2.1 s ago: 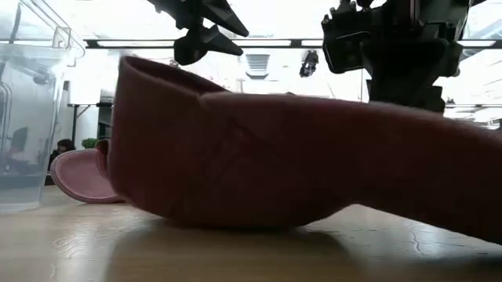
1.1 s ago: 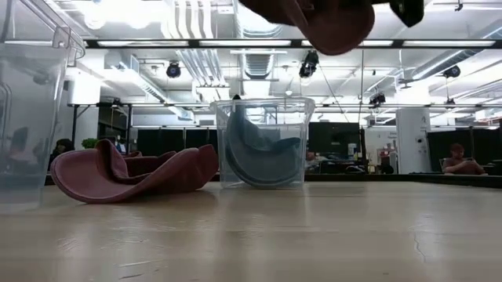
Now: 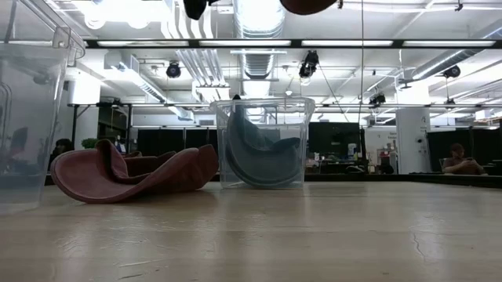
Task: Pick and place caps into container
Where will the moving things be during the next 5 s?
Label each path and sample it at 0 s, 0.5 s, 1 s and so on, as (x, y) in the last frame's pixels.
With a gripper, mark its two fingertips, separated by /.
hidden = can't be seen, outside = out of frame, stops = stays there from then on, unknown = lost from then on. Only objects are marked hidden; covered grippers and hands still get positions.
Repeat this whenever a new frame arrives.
red cap: (307, 2) (296, 8) (292, 8) (284, 8) (275, 8) (240, 7) (201, 5) (167, 2) (88, 9) (28, 23) (24, 28)
robot's right gripper: outside outside outside outside outside outside outside outside outside (309, 1)/(319, 7) (309, 1)/(319, 6)

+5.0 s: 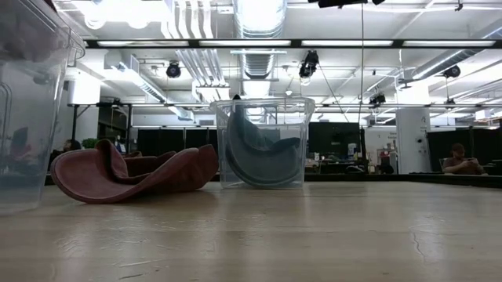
red cap: (24, 28) (20, 45) (14, 80) (11, 138) stops
robot's left gripper: outside outside outside outside outside outside (68, 47)/(61, 30) (110, 76)/(119, 72) (84, 106)/(98, 105) (78, 129)/(94, 126) (71, 149)/(87, 147)
robot's right gripper: (309, 1)/(319, 6) (309, 1)/(319, 6) (309, 1)/(319, 5) (309, 1)/(319, 6) outside outside (294, 31)/(297, 49) (291, 57)/(292, 69) (295, 66)/(296, 75) stops

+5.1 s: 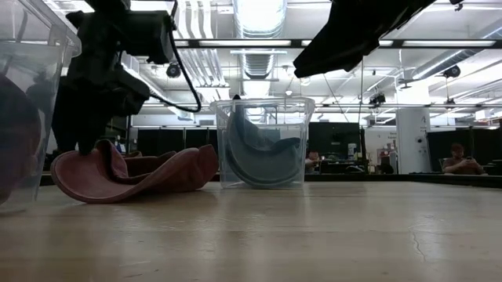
red cap: (135, 173) (136, 174) (131, 170) (127, 142) (129, 99) (169, 14) hidden hidden (36, 21) (12, 32) (11, 42)
robot's left gripper: (67, 155)/(83, 153) (82, 161)/(97, 158) (93, 166)/(94, 165) (109, 114)/(110, 114) (104, 78)/(104, 78) (132, 9)/(132, 8) outside outside outside outside outside

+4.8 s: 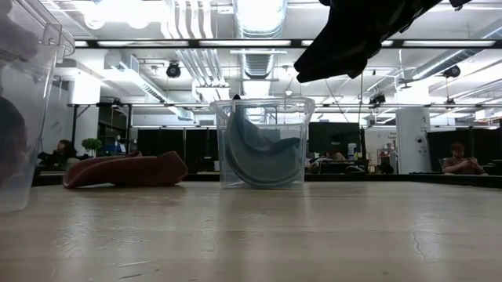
red cap: (11, 36) (11, 52) stops
robot's left gripper: outside outside outside outside (78, 29)/(80, 16) (118, 67)/(125, 66) (123, 90)/(131, 92) (127, 110)/(135, 112) (99, 136)/(104, 139) (101, 148)/(107, 151) (102, 152)/(108, 155)
robot's right gripper: (296, 69)/(298, 80) (298, 74)/(300, 83) (298, 74)/(300, 83) (298, 74)/(300, 83) (300, 78)/(301, 87) (299, 78)/(301, 88) (301, 77)/(302, 87) (299, 74)/(301, 85) (301, 78)/(303, 89) (299, 76)/(301, 87) (299, 75)/(301, 86)

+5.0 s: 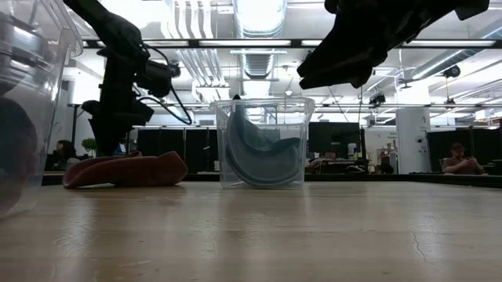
red cap: (11, 55) (11, 55) (11, 55) (11, 55) (11, 55) (11, 55) (11, 55) (11, 56) (11, 57) (11, 65) (9, 79)
red cap: (127, 171) (126, 171) (127, 172) (140, 131) (152, 90) (165, 49) (145, 25) (105, 17) (50, 19) (25, 26) (20, 39)
robot's left gripper: (102, 152)/(108, 155) (96, 160)/(102, 164) (101, 167)/(104, 168) (107, 147)/(107, 147) (99, 104)/(99, 104) (129, 46)/(129, 46) outside outside outside outside outside

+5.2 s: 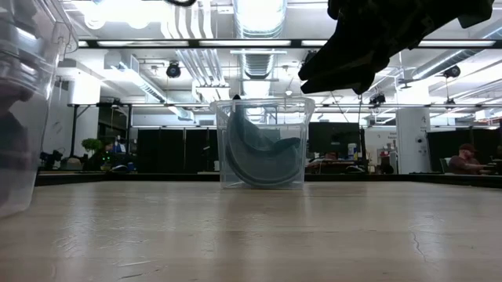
red cap: (8, 86) (9, 97) stops
red cap: (17, 45) (16, 60) stops
robot's left gripper: outside outside outside outside outside (138, 7)/outside (118, 11)/outside (107, 28)/(96, 16) (108, 56)/(98, 45) (115, 71)/(109, 64) (115, 81)/(111, 77)
robot's right gripper: (300, 78)/(302, 90) (300, 78)/(302, 90) (300, 79)/(302, 90) (299, 77)/(301, 88) (292, 65)/(293, 74) (292, 52)/(292, 52) (317, 23)/(317, 23) (358, 30)/(358, 30) (382, 30)/(382, 30) (381, 41)/(381, 41) (389, 58)/(389, 58)

